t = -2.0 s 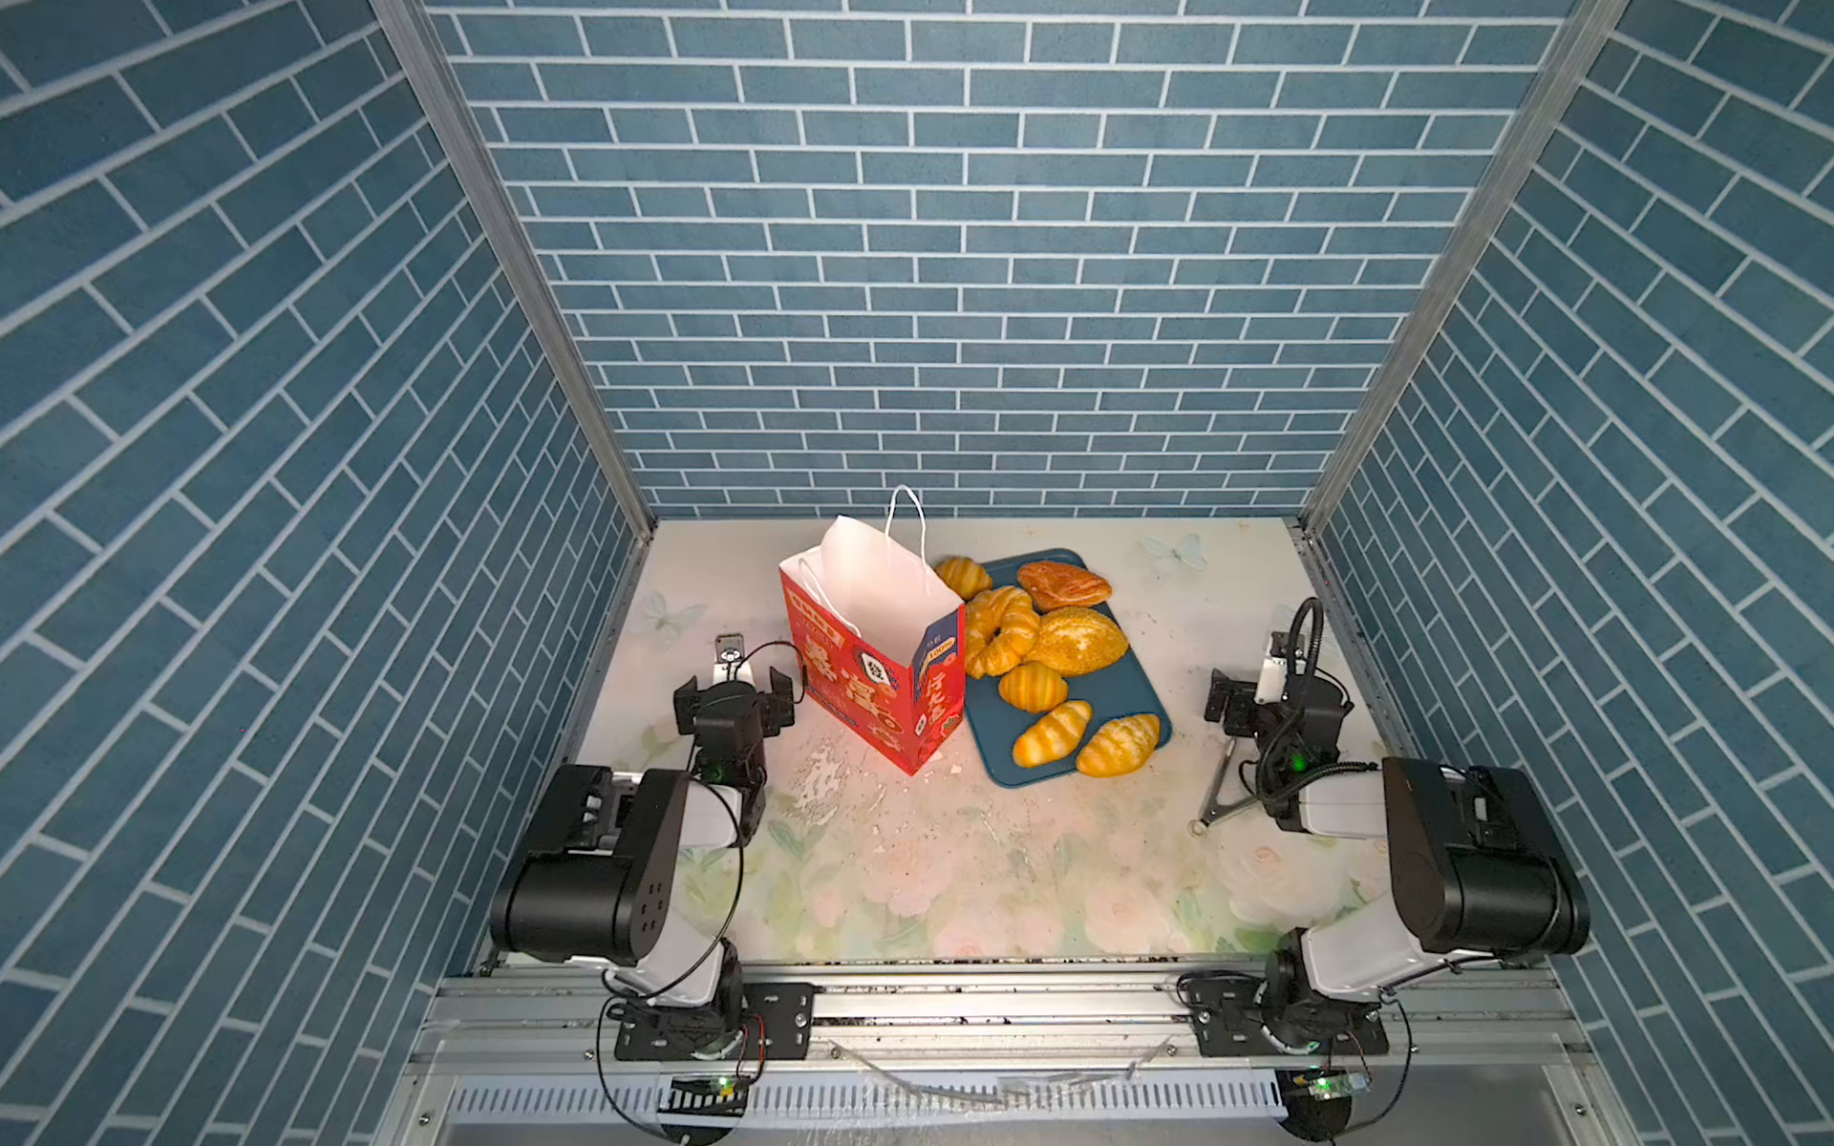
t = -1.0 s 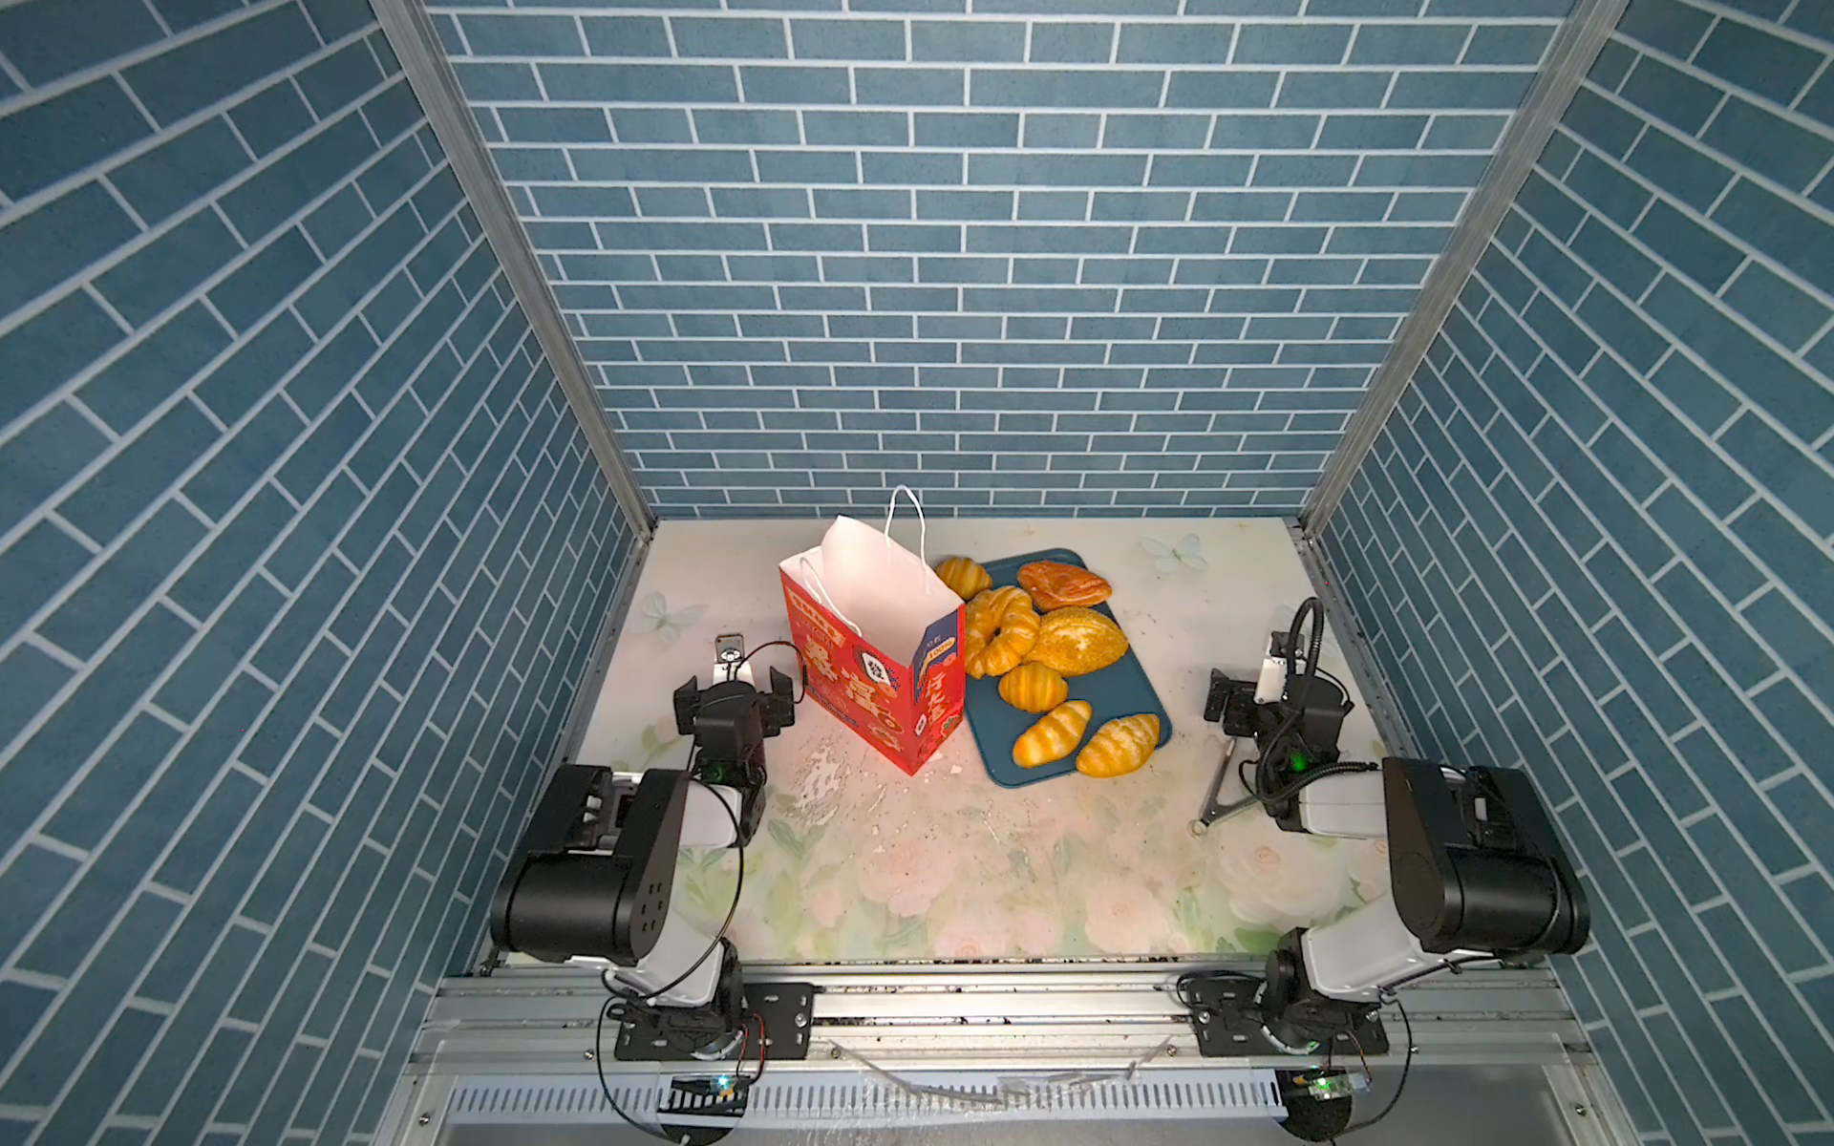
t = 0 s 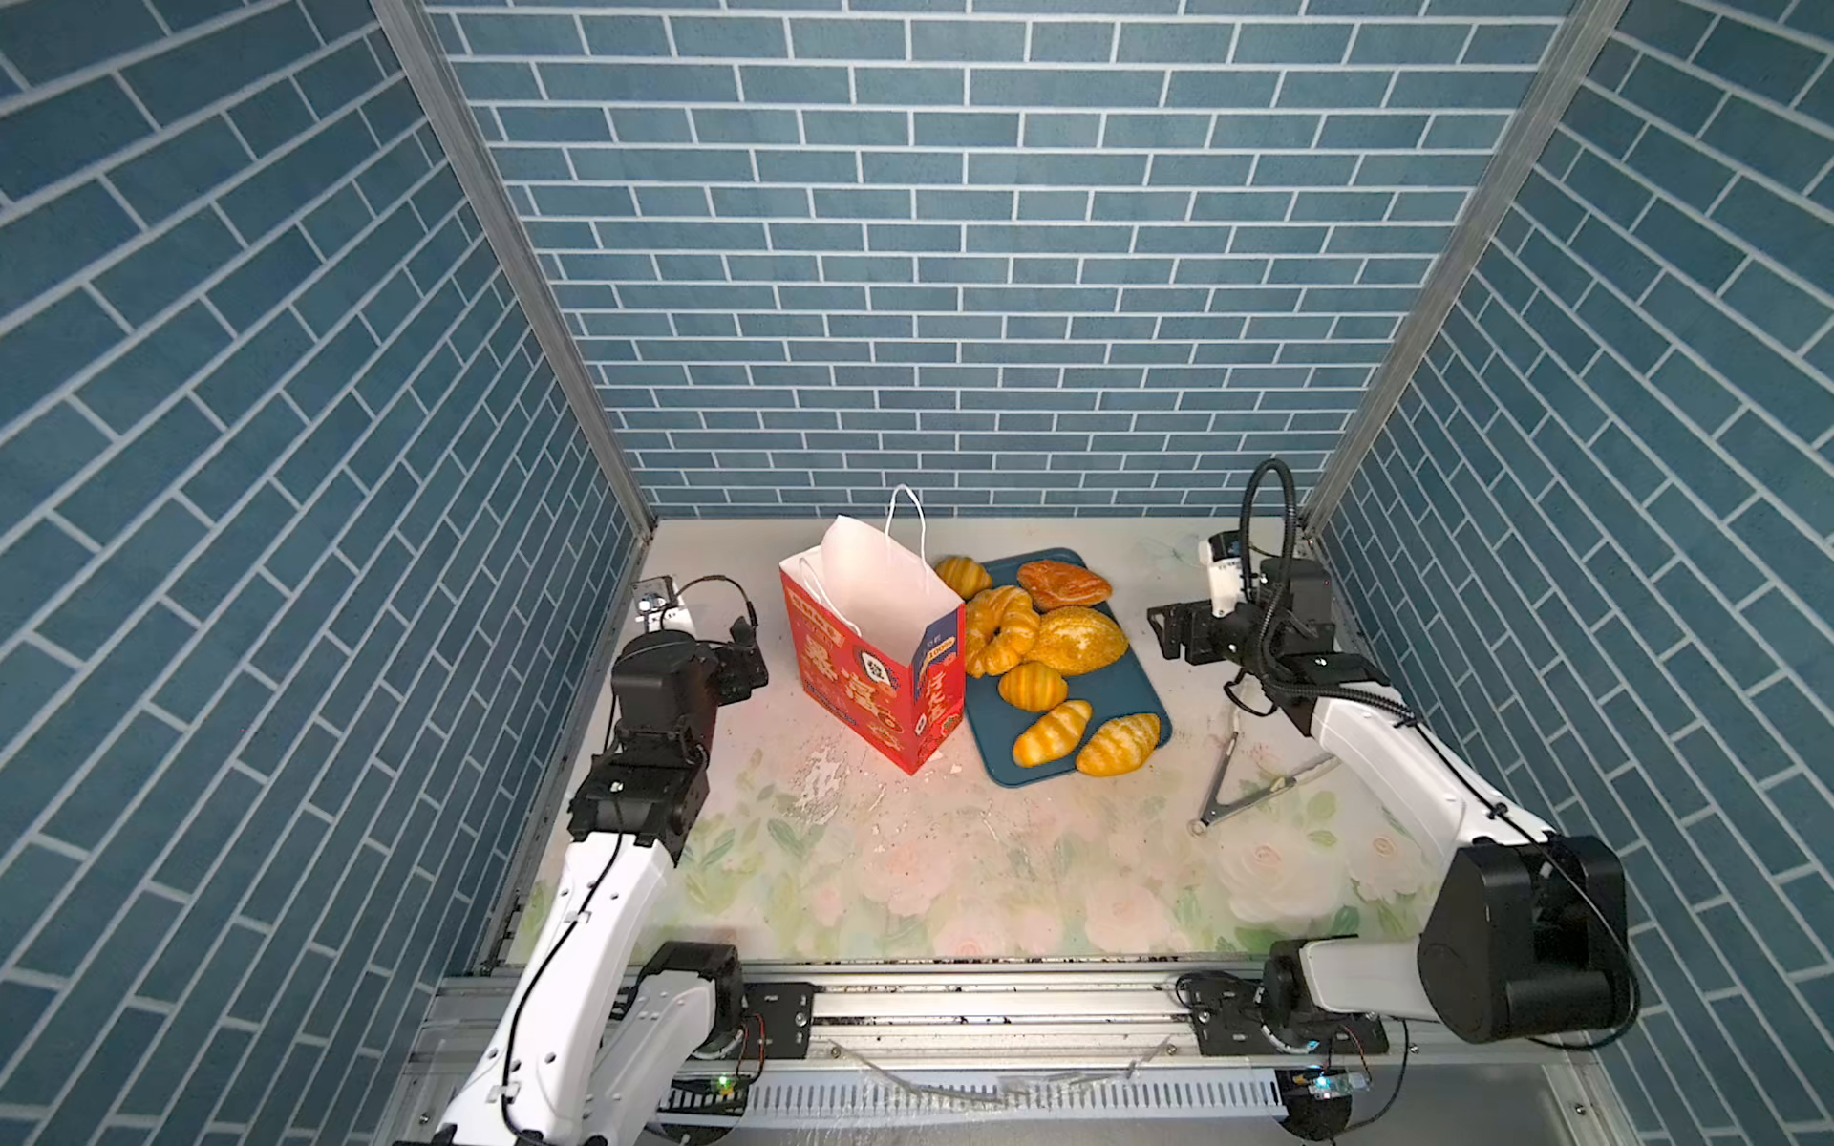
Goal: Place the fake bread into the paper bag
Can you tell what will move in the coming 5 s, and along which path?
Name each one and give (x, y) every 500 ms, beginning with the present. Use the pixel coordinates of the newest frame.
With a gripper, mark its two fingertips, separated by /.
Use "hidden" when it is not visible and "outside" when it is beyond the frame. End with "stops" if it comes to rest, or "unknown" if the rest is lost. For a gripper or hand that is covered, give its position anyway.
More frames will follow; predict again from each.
metal tongs with white tips: (1255, 774) (1255, 774) (1255, 774) (1255, 774) (1255, 774) (1255, 774) (1255, 774) (1255, 774) (1255, 772) (1245, 755) (1225, 721)
robot's left gripper: (666, 641)/(743, 623) (694, 613)/(771, 599) (753, 612)/(833, 608) (787, 593)/(854, 588) (785, 558)/(794, 557) (792, 521)/(793, 521) (755, 517)/(811, 523) (723, 571)/(789, 575) stops
robot's right gripper: (1151, 614)/(1208, 606) (1069, 615)/(1116, 600) (1005, 644)/(1047, 621) (962, 668)/(1001, 641) (990, 671)/(1034, 640) (1080, 669)/(1136, 650) (1123, 660)/(1186, 653) (1212, 736)/(1283, 763) (1215, 773)/(1281, 819) (1212, 766)/(1260, 802) (1205, 730)/(1244, 742)

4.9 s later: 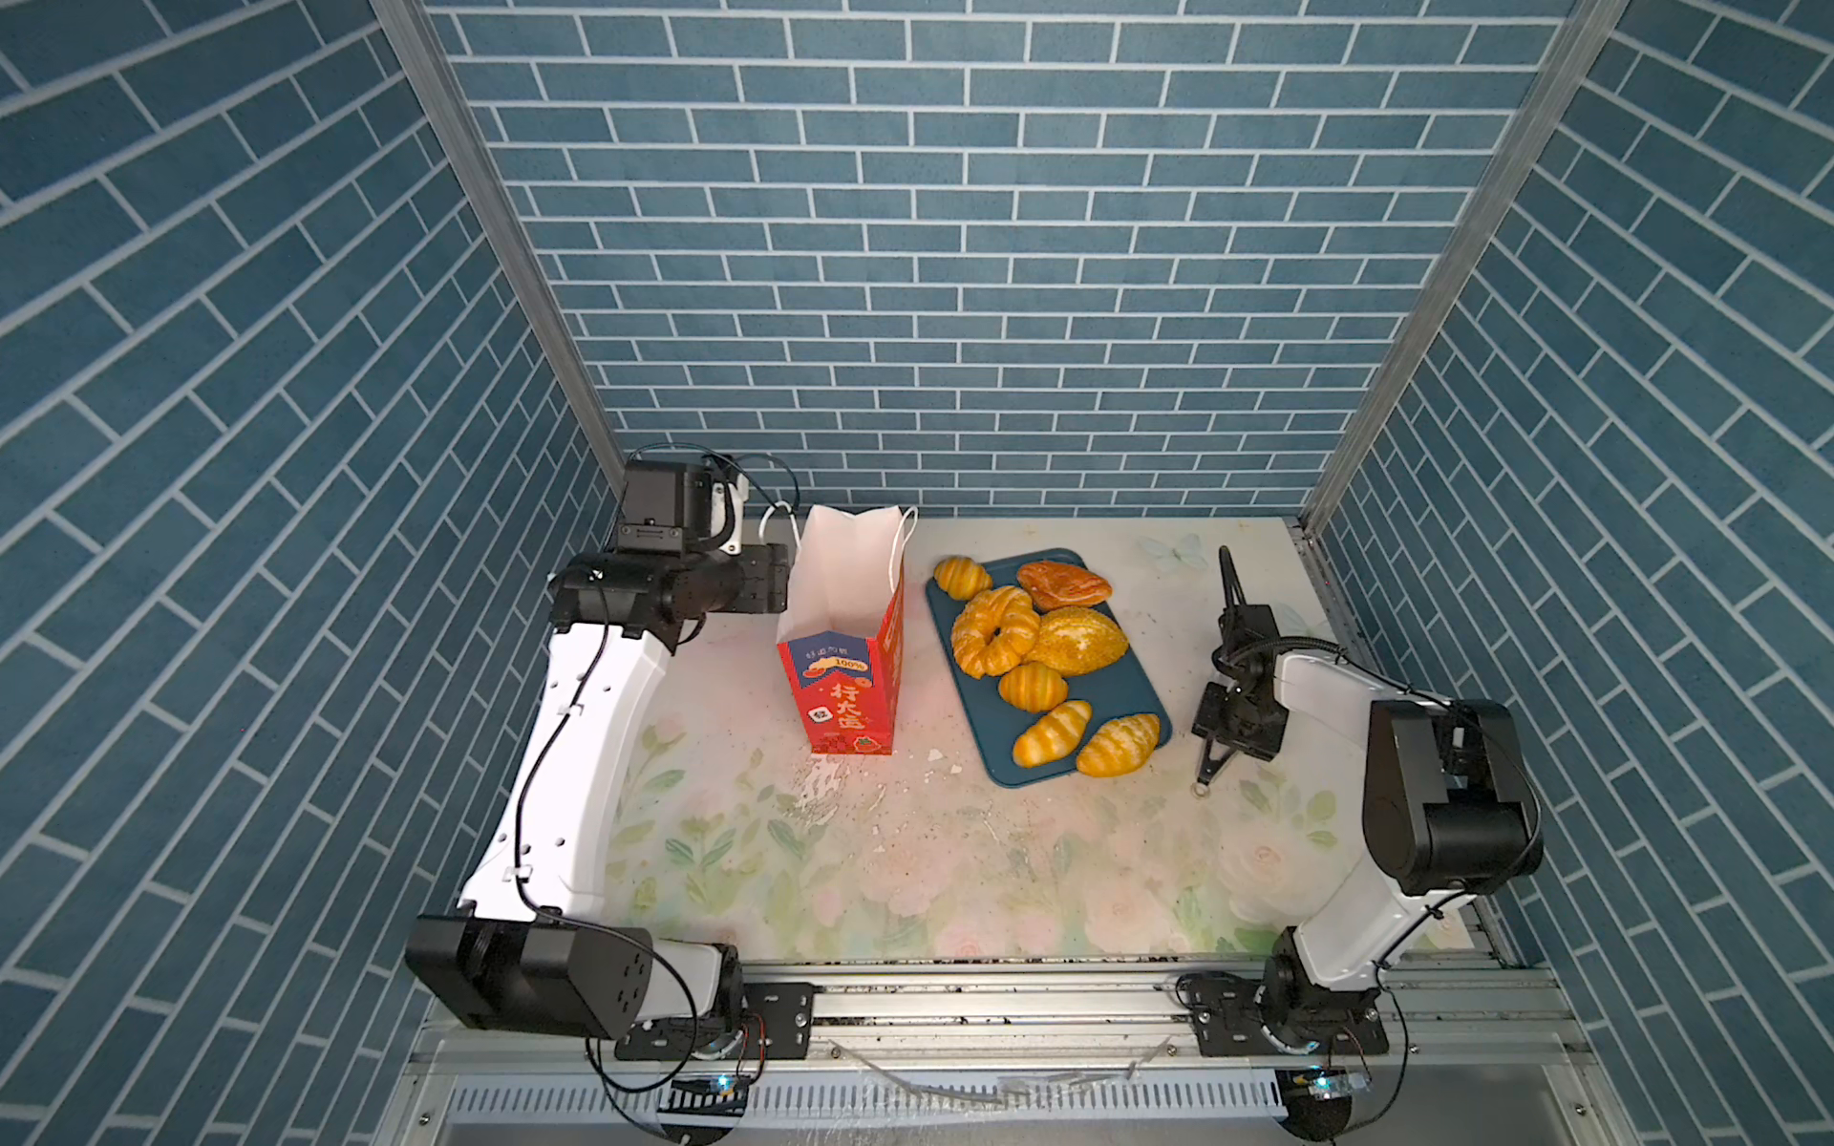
metal tongs with white tips: (1226, 725) (1221, 705) (1221, 708) (1221, 705) (1218, 693) (1218, 693) (1218, 693) (1224, 686) (1230, 670) (1229, 668) (1220, 687)
robot's right gripper: (1206, 735)/(1246, 749) (1198, 726)/(1256, 742) (1197, 727)/(1249, 747) (1205, 725)/(1242, 736) (1200, 719)/(1248, 727) (1198, 722)/(1247, 731) (1203, 724)/(1244, 734) (1209, 725)/(1241, 731) (1228, 685)/(1261, 690) (1234, 685)/(1267, 689) (1234, 701)/(1269, 708)

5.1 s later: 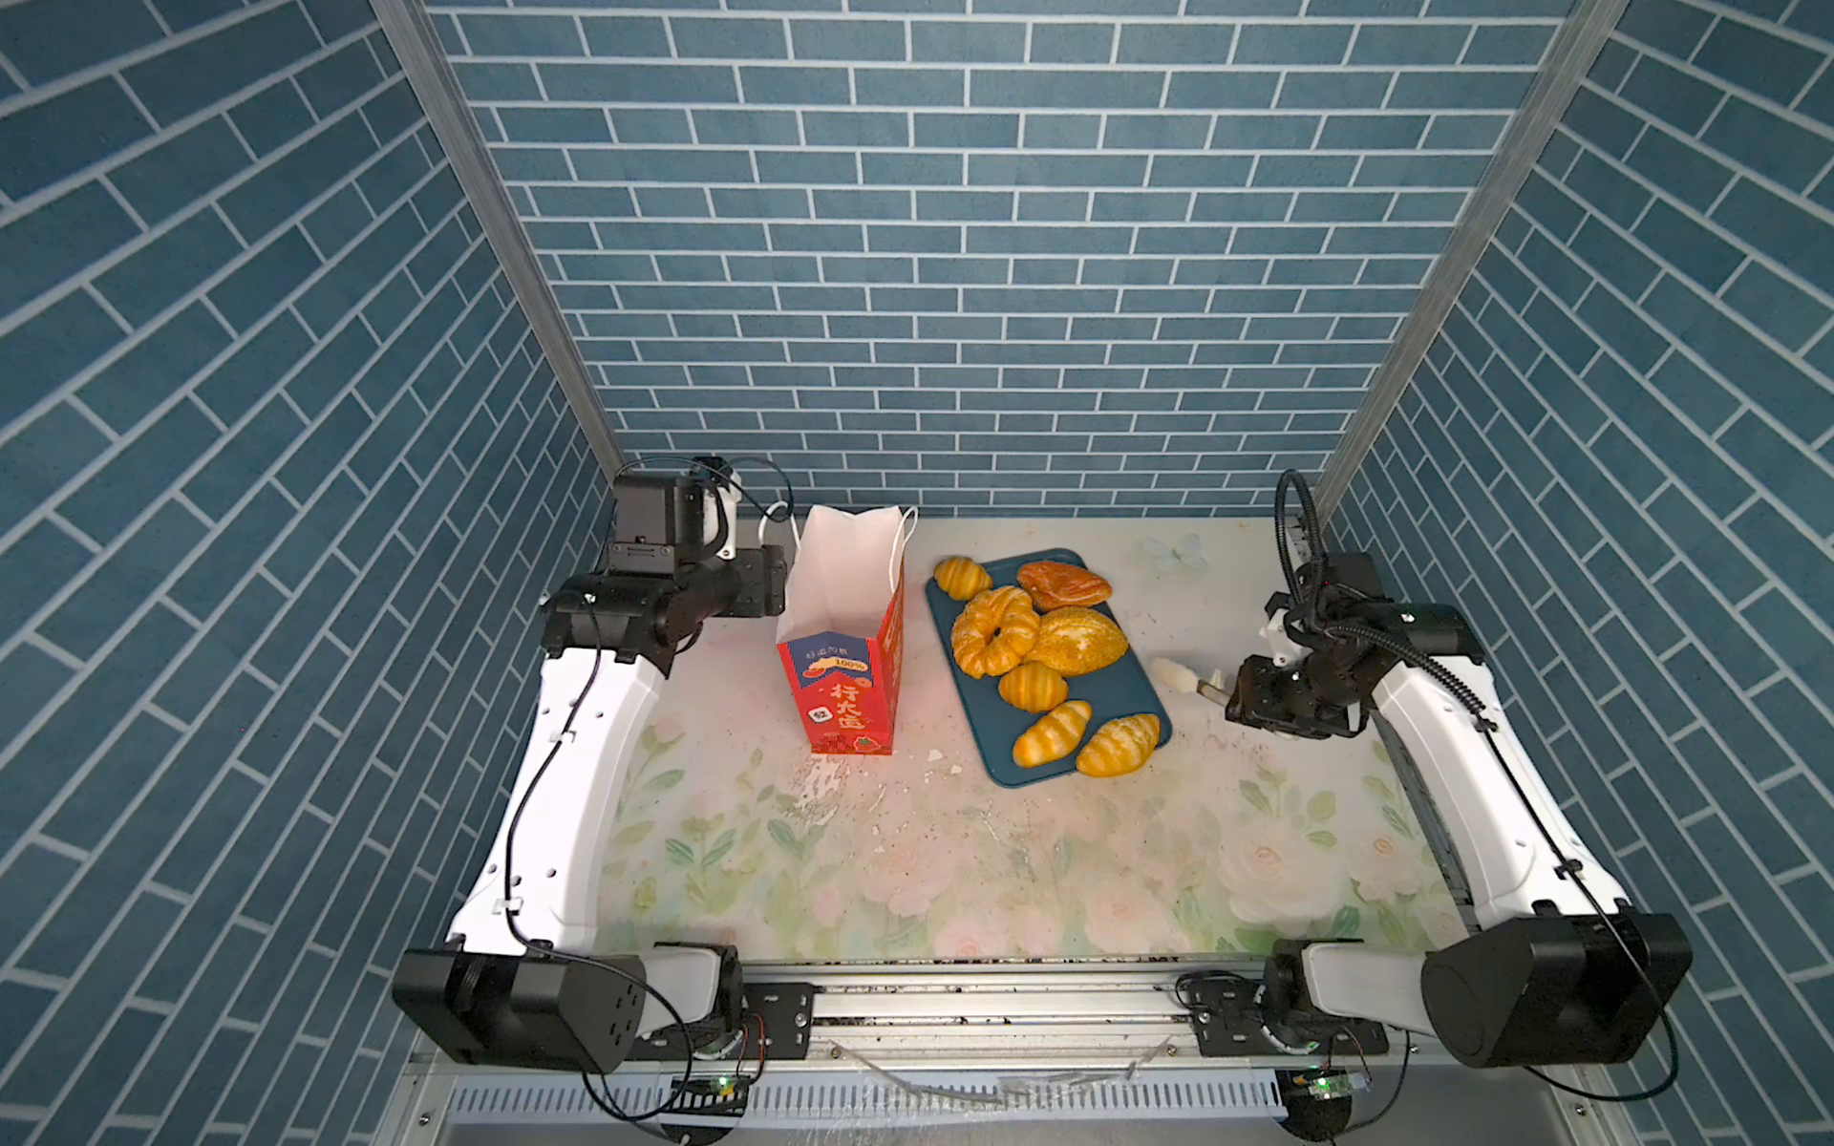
metal tongs with white tips: (1218, 690) (1186, 745) (1158, 748) (1158, 742) (1172, 705) (1151, 702) (1152, 697) (1153, 702) (1145, 701) (1158, 672) (1140, 561)
plump striped croissant: (1118, 745) (1118, 745) (1118, 745) (1112, 742) (1126, 702) (1118, 702) (1118, 702) (1118, 702) (1119, 701) (1126, 666) (1093, 531)
robot's right gripper: (1229, 716)/(1264, 722) (1208, 770)/(1243, 775) (1176, 768)/(1209, 774) (1170, 762)/(1196, 767) (1184, 730)/(1207, 732) (1163, 727)/(1199, 725) (1160, 721)/(1191, 720) (1159, 724)/(1191, 727) (1148, 729)/(1176, 731) (1172, 695)/(1196, 696) (1147, 586)/(1168, 583)

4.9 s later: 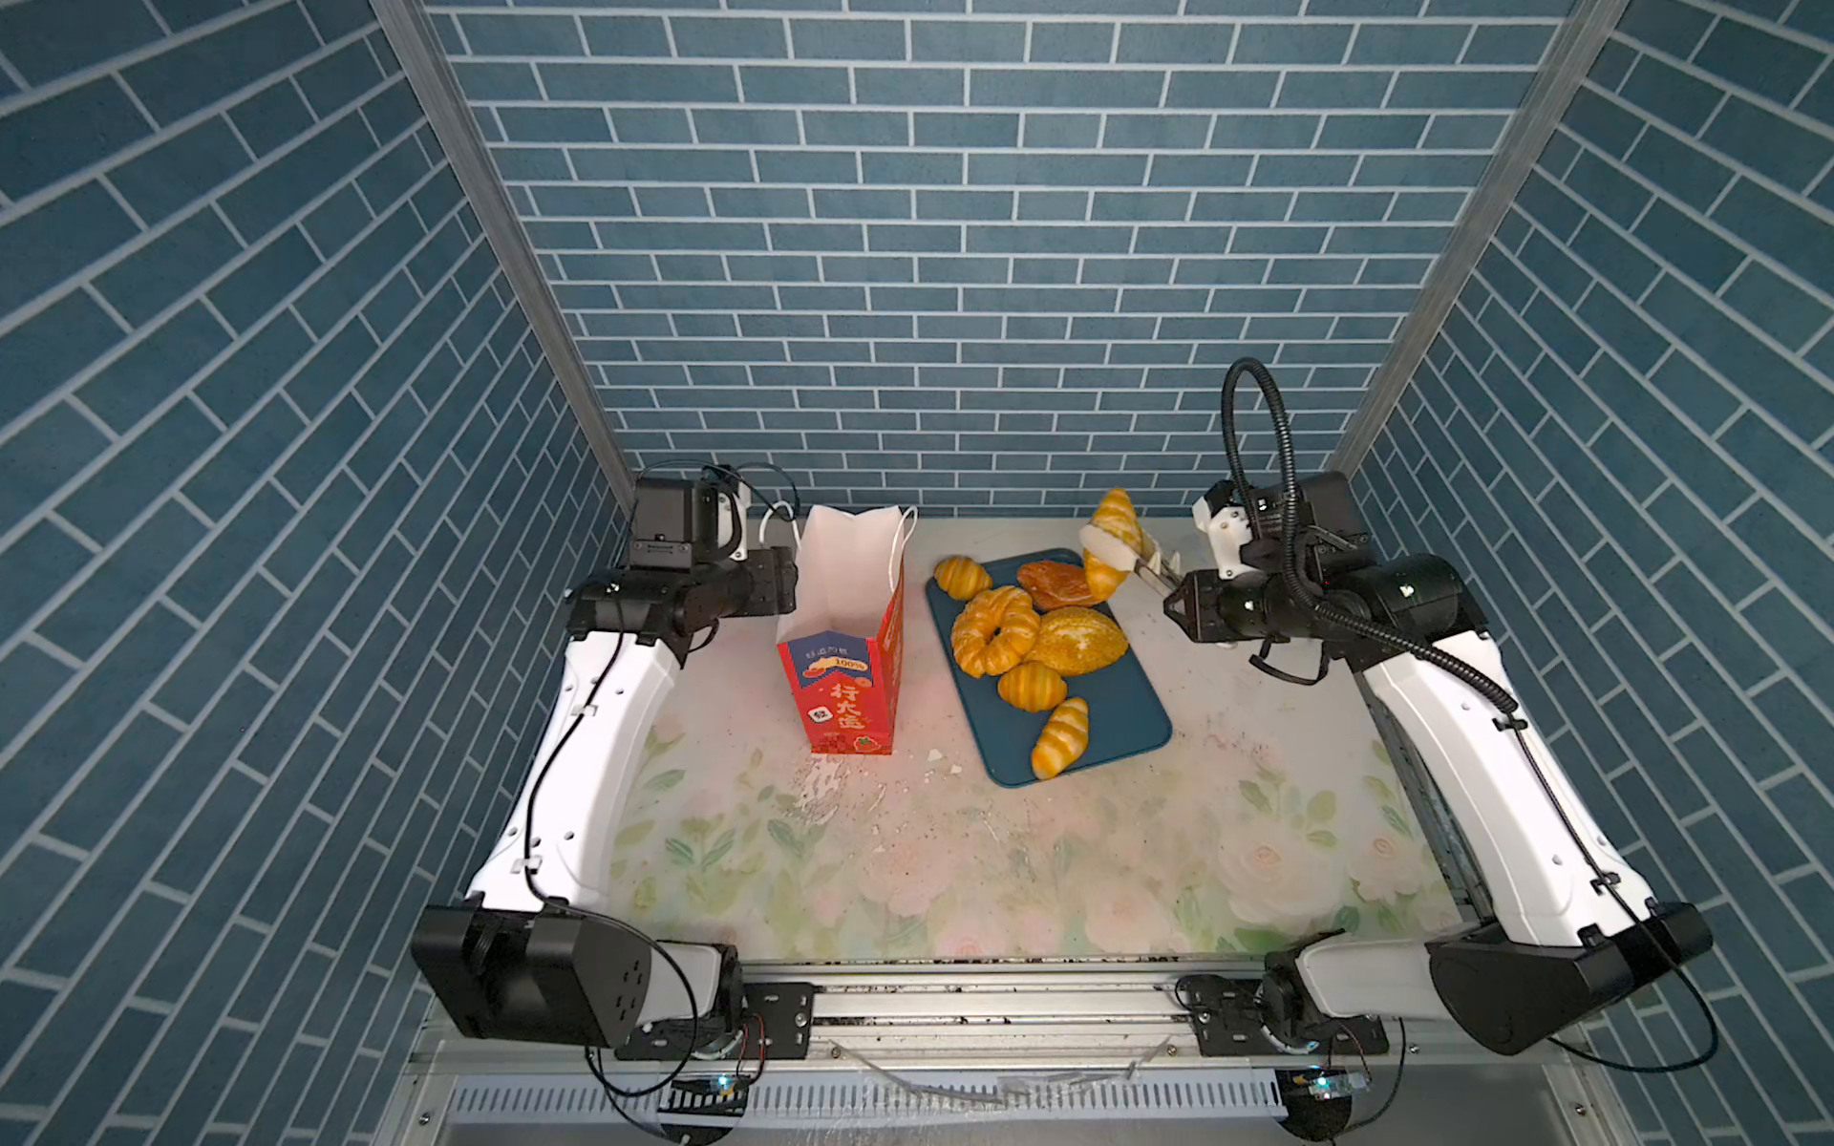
red paper bag: (845, 630) (847, 630) (865, 635) (877, 639) stops
metal tongs with white tips: (1158, 573) (1072, 513) (994, 501) (949, 533) (938, 579) (932, 582) (974, 547) (1121, 541) (1108, 626) (1094, 711) (1094, 732)
plump striped croissant: (1112, 544) (1017, 478) (929, 464) (880, 501) (877, 555) (876, 619) hidden hidden hidden hidden hidden
robot's left gripper: (736, 576)/(795, 573) (787, 610)/(800, 605) (823, 618)/(830, 612) (768, 590)/(817, 572) (761, 563)/(812, 557) (788, 556)/(796, 555) stops
robot's right gripper: (1167, 607)/(1189, 605) (1077, 541)/(1097, 534) (1040, 525)/(1058, 513) (966, 576)/(982, 563) (965, 601)/(982, 587) (956, 617)/(988, 590) (981, 577)/(1015, 550) (1155, 602)/(1197, 592) (1149, 730)/(1186, 723) (1111, 745)/(1143, 740) (1106, 758)/(1137, 754)

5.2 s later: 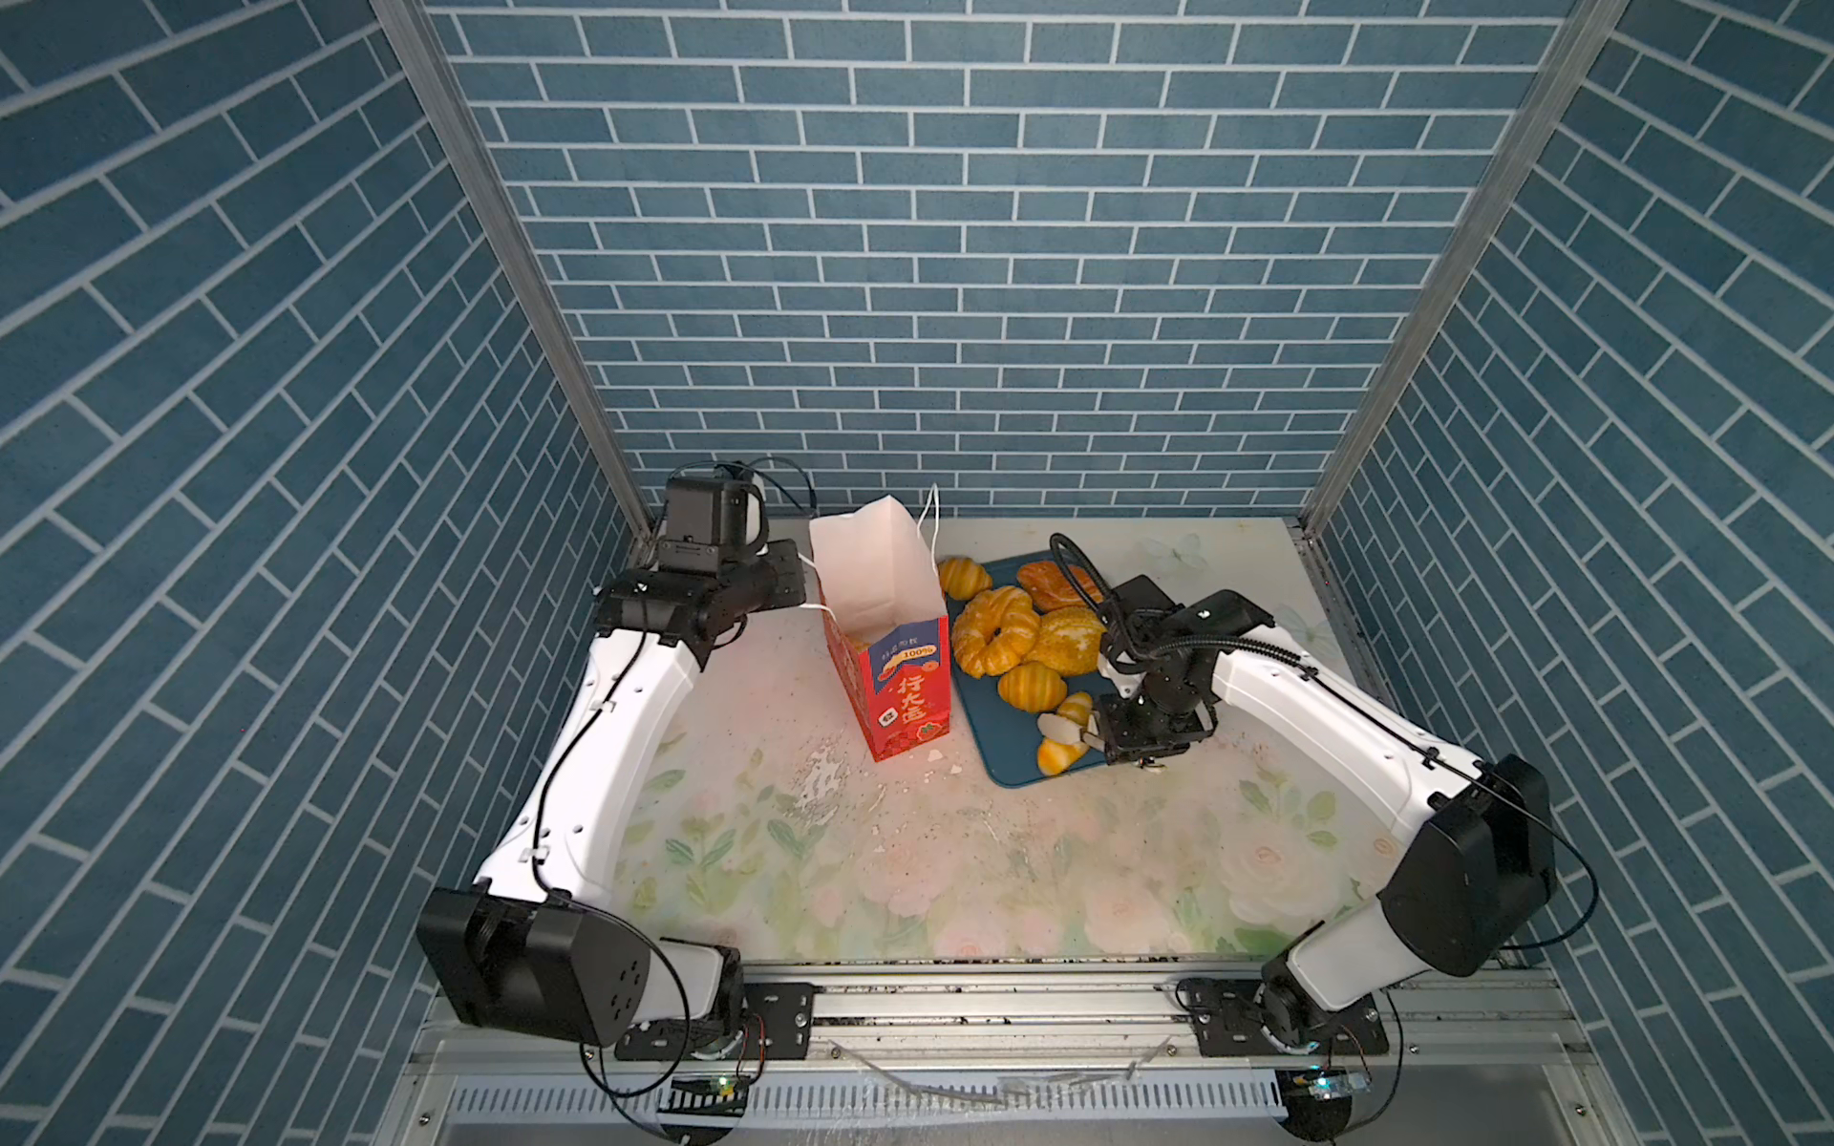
metal tongs with white tips: (1095, 733) (1119, 722) (1130, 716) (1141, 689) (1131, 572) (976, 517) (923, 587) (944, 556) (1047, 516) (1124, 532) (1055, 596)
slim striped bread roll: (1066, 733) (1092, 723) (1112, 718) (1118, 684) (1087, 544) (906, 484) (863, 590) (876, 634) stops
robot's right gripper: (1111, 759)/(1136, 756) (1143, 741)/(1165, 739) (1142, 738)/(1174, 735) (1151, 729)/(1174, 726) (1170, 591)/(1192, 586) (999, 551)/(1014, 536) (953, 619)/(967, 600) (950, 604)/(976, 572) (1088, 534)/(1126, 506) (1120, 582)/(1157, 571) (1071, 619)/(1104, 610)

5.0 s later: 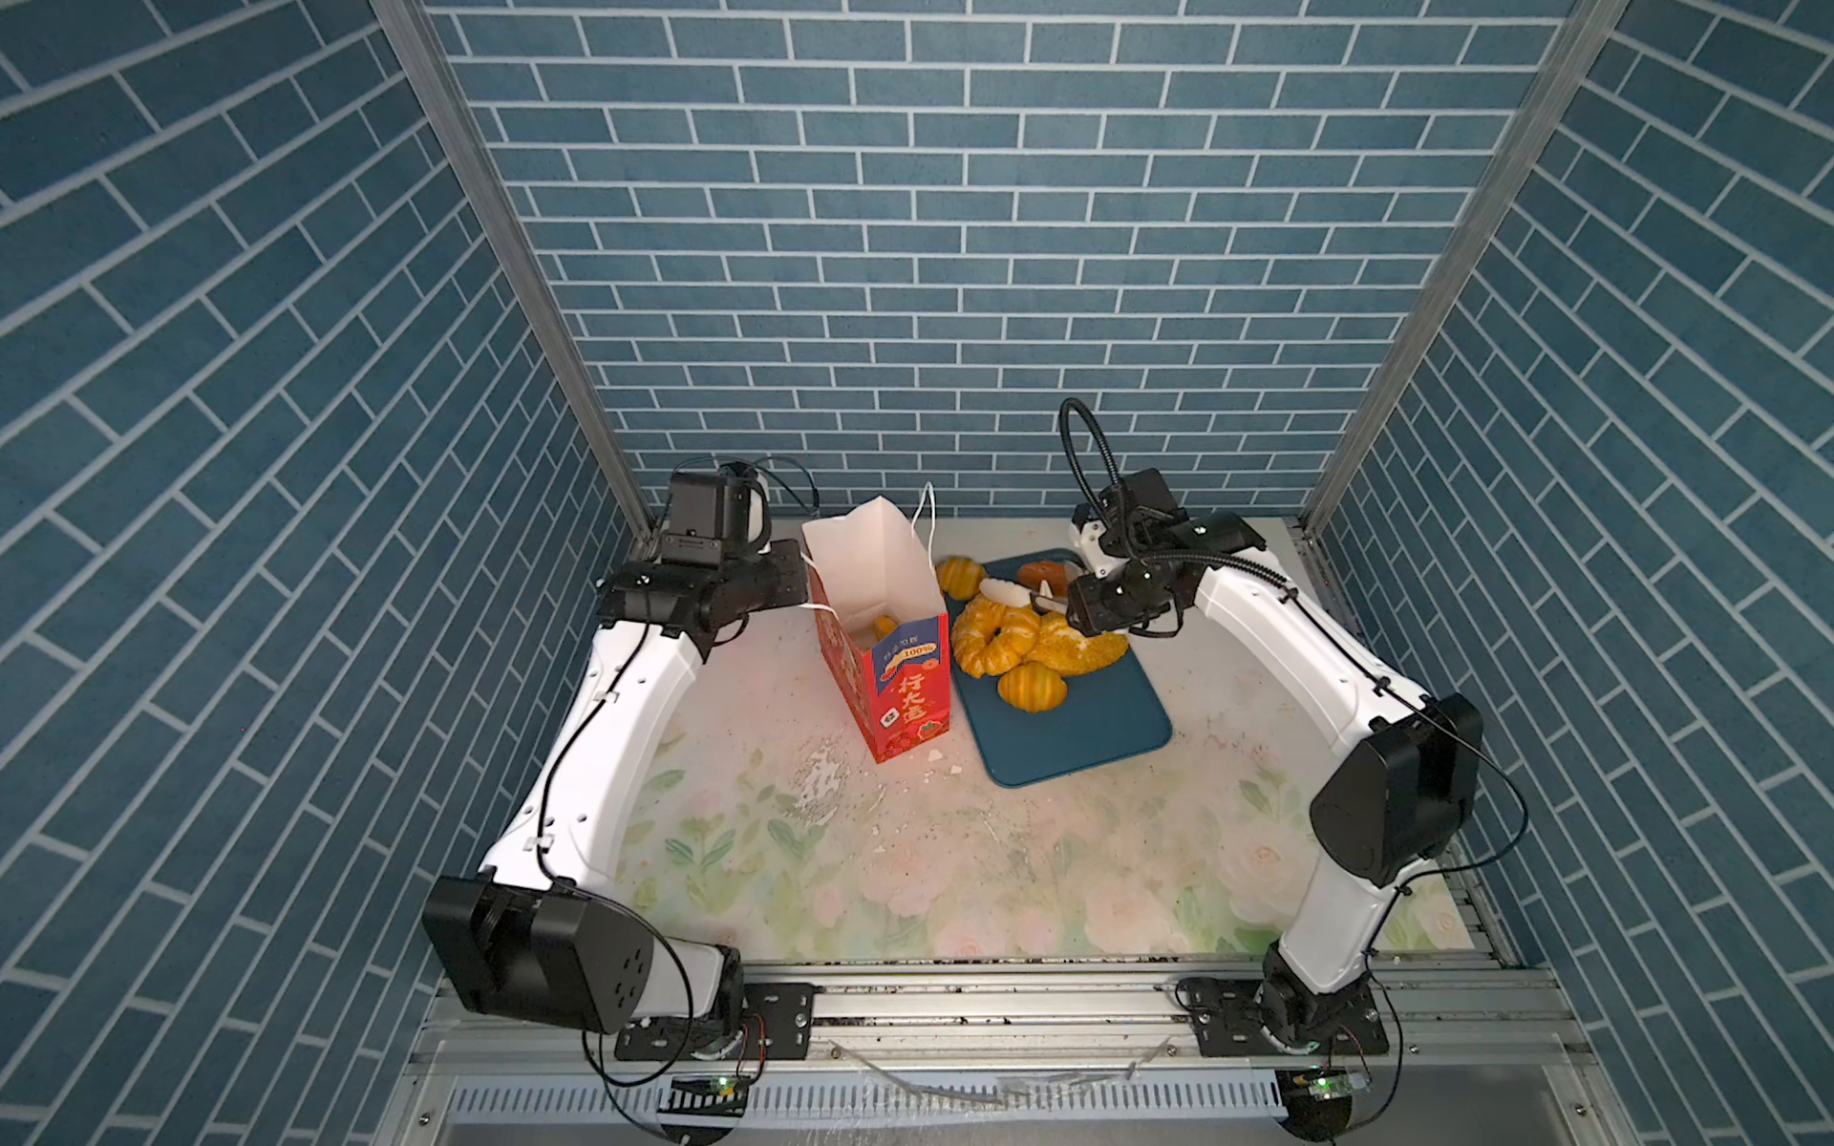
metal tongs with white tips: (1055, 596) (1046, 611) (1047, 616) (1069, 607) (1076, 547) (1020, 467) (958, 485) (953, 495) (929, 554) (939, 542) (963, 504)
large twisted ring bread: (994, 630) (995, 630) (998, 630) (1018, 623) (1022, 545) (954, 453) (884, 469) (886, 477) (876, 553) (876, 607) (883, 630)
small ridged oval bun: (1032, 688) (1032, 688) (1032, 688) (1029, 699) (1013, 732) (1023, 751) stops
robot's right gripper: (1071, 619)/(1104, 610) (1060, 635)/(1086, 629) (1060, 641)/(1079, 636) (1082, 633)/(1100, 628) (1129, 546)/(1151, 540) (1053, 504)/(1072, 491) (997, 522)/(1015, 505) (979, 524)/(996, 505) (959, 578)/(972, 559) (940, 575)/(964, 542) (1043, 526)/(1076, 502)

